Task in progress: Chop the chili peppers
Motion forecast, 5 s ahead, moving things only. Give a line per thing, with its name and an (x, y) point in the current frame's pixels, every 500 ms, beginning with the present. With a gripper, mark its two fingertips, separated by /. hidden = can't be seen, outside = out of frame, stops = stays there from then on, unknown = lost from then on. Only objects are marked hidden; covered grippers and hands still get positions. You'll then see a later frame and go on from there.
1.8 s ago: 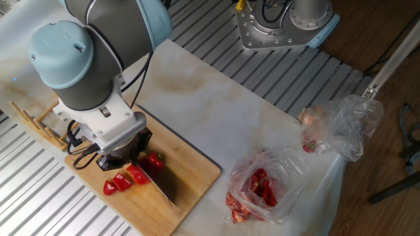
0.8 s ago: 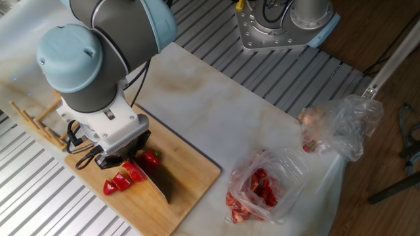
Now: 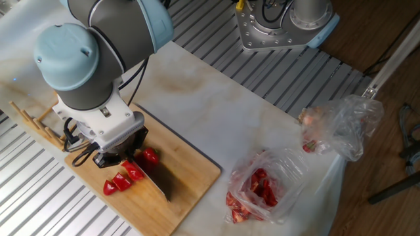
steel kitchen knife: (148, 175) (148, 176) (151, 178) (151, 178) (151, 177) (151, 177) (150, 171) (149, 164) (149, 159) (150, 155) (152, 158)
gripper: (125, 155)/(125, 155) (129, 160)/(129, 160) (132, 165)/(131, 165) (131, 164)/(130, 165) (131, 164)/(130, 164) (134, 159)/(134, 159) (135, 152)/(135, 152) (134, 143)/(133, 144) (137, 133)/(137, 134) (136, 135)/(135, 135) (137, 140)/(136, 141)

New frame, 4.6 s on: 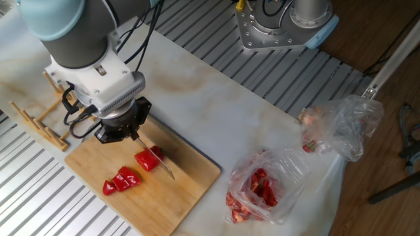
steel kitchen knife: (150, 154) (153, 159) (155, 164) (158, 168) (159, 168) (159, 168) (159, 168) (159, 167) stops
gripper: (136, 135)/(135, 135) (137, 140)/(136, 141) (142, 145)/(141, 146) stops

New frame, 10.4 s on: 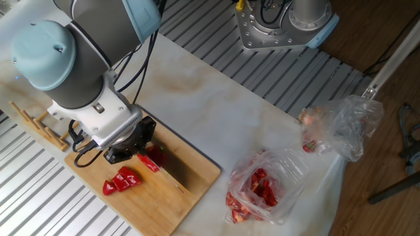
gripper: (143, 150)/(142, 150) (142, 149)/(141, 150) (139, 148)/(138, 149) (136, 149)/(135, 149) (136, 150)/(135, 150) (137, 153)/(137, 153) (139, 155)/(139, 156) (140, 157)/(140, 157) (137, 154)/(136, 155) stops

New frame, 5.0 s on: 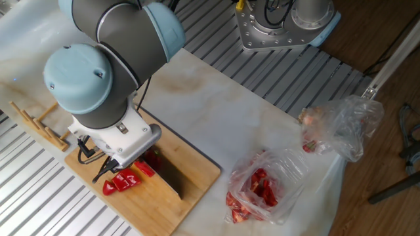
gripper: (143, 159)/(142, 159) (141, 160)/(141, 160) (140, 162)/(140, 162) (142, 166)/(141, 167) (137, 162)/(137, 162) (135, 158)/(135, 158) (133, 155)/(133, 155) (132, 154)/(132, 154) (136, 157)/(136, 157) (136, 157)/(136, 157) (134, 154)/(134, 154)

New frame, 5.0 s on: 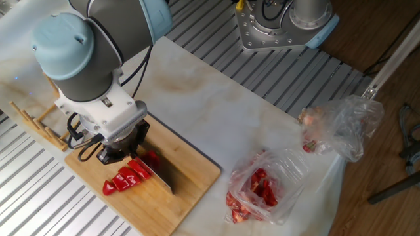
steel kitchen knife: (154, 169) (152, 168) (149, 166) (149, 165) (151, 166) (151, 165) (152, 159) (152, 154) (151, 159) (153, 161) (155, 163)
gripper: (134, 154)/(134, 154) (133, 152)/(132, 153) (130, 150)/(129, 150) (130, 149)/(130, 150) (133, 151)/(132, 152) (134, 150)/(134, 150) (137, 142)/(136, 142) (137, 135)/(137, 135) (134, 139)/(134, 140) (134, 144)/(133, 145) (139, 147)/(139, 148)

